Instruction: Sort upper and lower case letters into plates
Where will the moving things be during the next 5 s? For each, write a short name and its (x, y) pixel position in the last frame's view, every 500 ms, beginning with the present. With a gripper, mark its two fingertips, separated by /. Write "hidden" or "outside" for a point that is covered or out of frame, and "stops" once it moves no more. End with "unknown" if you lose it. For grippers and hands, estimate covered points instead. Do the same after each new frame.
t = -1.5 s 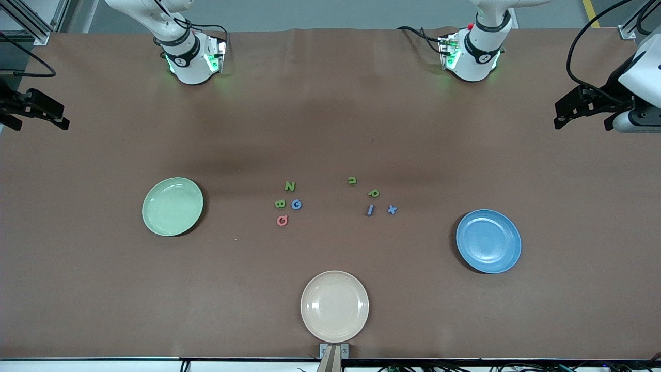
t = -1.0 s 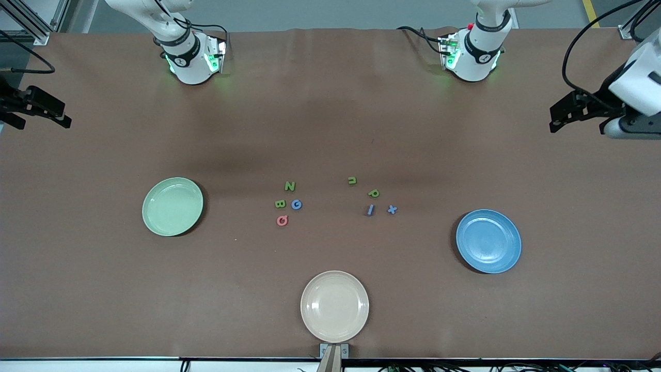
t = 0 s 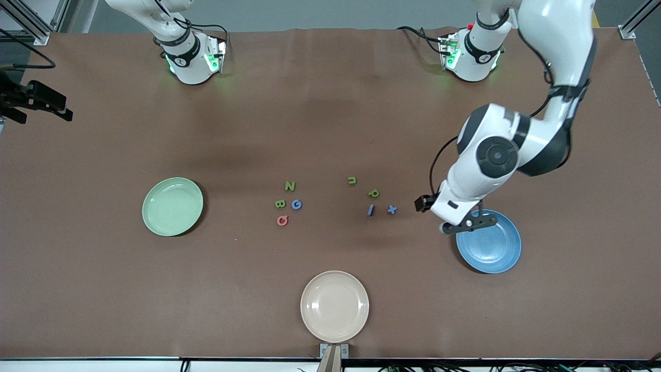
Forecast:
blue letter x: (391, 210) hidden hidden hidden hidden hidden hidden hidden (485, 238) stops
robot's left gripper: (424, 209)/(455, 203) (385, 207)/(409, 195) (381, 207)/(400, 196) (382, 211)/(400, 201) (386, 213)/(399, 205) (389, 213)/(397, 209) (437, 235)/(446, 229) (473, 236)/(481, 231) (470, 238)/(489, 226) (406, 222)/(429, 207) (365, 215)/(385, 198)
robot's right gripper: (28, 120)/(70, 117) (59, 166)/(97, 164) (130, 192)/(162, 200) (212, 206)/(238, 219) (256, 211)/(278, 225) (267, 213)/(281, 222) (271, 217)/(285, 226) (277, 219)/(289, 227) (279, 222)/(288, 227) (266, 222)/(275, 226) (196, 222)/(206, 225)

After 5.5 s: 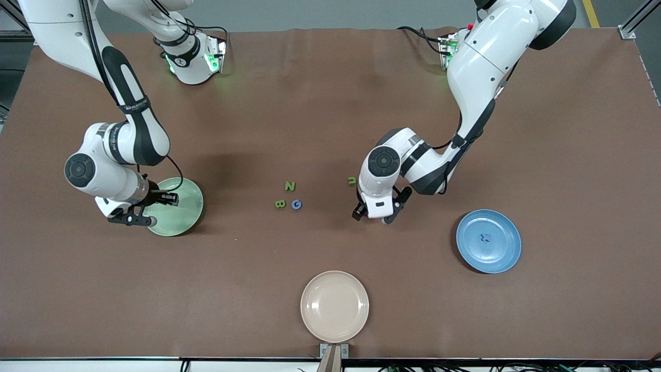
robot's left gripper: (360, 215)/(373, 195) (367, 218)/(377, 199) (364, 217)/(373, 200) (367, 217)/(374, 204) (377, 227)/(382, 217) (447, 242)/(455, 232) (478, 241)/(489, 228) (430, 226)/(448, 204) (376, 205)/(387, 185) (369, 200)/(378, 184) (370, 199)/(377, 186)
robot's right gripper: (166, 202)/(176, 203) (170, 196)/(178, 196) (170, 202)/(194, 205) (234, 192)/(258, 201) (260, 193)/(283, 203) (268, 198)/(286, 206) (265, 203)/(286, 205) (276, 199)/(296, 198) (272, 202)/(291, 200) (273, 204)/(287, 203) (269, 207)/(279, 207)

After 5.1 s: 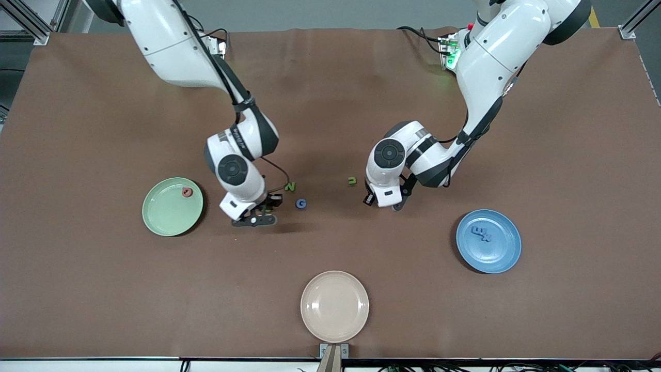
blue letter G: (301, 204) (301, 204) (301, 204) (301, 204) (301, 204) (301, 204) (301, 204) (301, 204) (283, 208) (228, 207) (188, 205)
robot's left gripper: (371, 199)/(378, 187) (372, 198)/(376, 191) (397, 223)/(402, 216) (465, 235)/(471, 229) (485, 237)/(493, 230) (474, 241)/(493, 224) (404, 220)/(423, 200) (354, 195)/(370, 176) (349, 188)/(361, 172) (347, 186)/(357, 173) (348, 185)/(352, 178)
robot's right gripper: (262, 208)/(272, 207) (191, 208)/(201, 206) (163, 200)/(173, 197) (162, 201)/(188, 196) (224, 191)/(249, 196) (273, 193)/(294, 203) (293, 197)/(310, 206) (298, 200)/(307, 205) (283, 203)/(292, 207) (223, 207)/(233, 209) (173, 204)/(183, 204)

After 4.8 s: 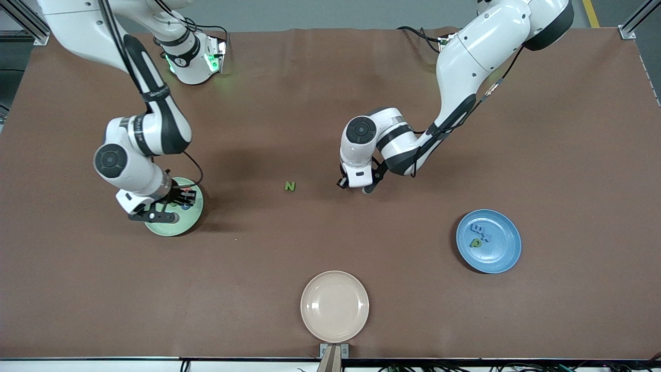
green letter N: (290, 186) (290, 186) (290, 186) (290, 186) (290, 186) (290, 186) (283, 190) (252, 201) (196, 214) (179, 215) (174, 216)
robot's left gripper: (347, 183)/(352, 176) (359, 204)/(364, 198) (437, 232)/(443, 225) (477, 235)/(486, 227) (473, 242)/(497, 225) (495, 239)/(531, 229) (524, 215)/(566, 212) (541, 173)/(585, 171) (554, 131)/(599, 131) (553, 123)/(598, 123) (551, 128)/(596, 127)
robot's right gripper: (183, 203)/(193, 203) (181, 203)/(191, 203) (177, 201)/(201, 201) (229, 187)/(255, 191) (259, 186)/(284, 190) (282, 183)/(302, 186) (286, 186)/(295, 188) (253, 196)/(263, 197) (182, 211)/(192, 210) (165, 214)/(175, 213) (156, 216)/(182, 211)

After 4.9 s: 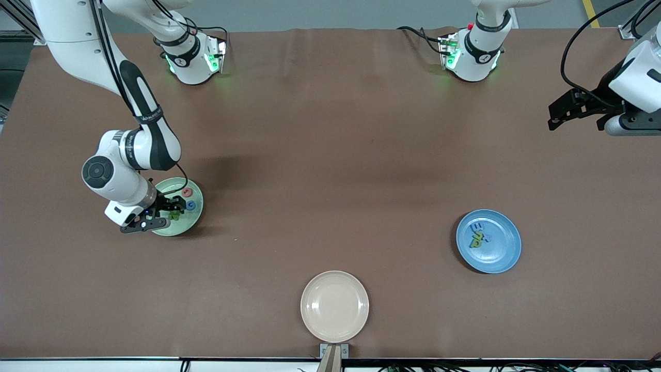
robot's left gripper: (551, 127)/(596, 127) (551, 129)/(595, 128) (550, 131)/(595, 131) (550, 133)/(594, 133) (549, 134)/(594, 134) (548, 134)/(592, 134) (548, 134)/(592, 134) (548, 134)/(592, 134) (549, 134)/(593, 134) (553, 122)/(598, 122) (561, 122)/(608, 121)
robot's right gripper: (159, 215)/(181, 211) (123, 206)/(153, 203) (62, 187)/(99, 184) (33, 184)/(74, 182) (33, 172)/(74, 169) (25, 158)/(67, 156) (23, 146)/(65, 142) (18, 136)/(62, 133) (15, 123)/(59, 119) (14, 122)/(58, 118) (9, 108)/(54, 106)

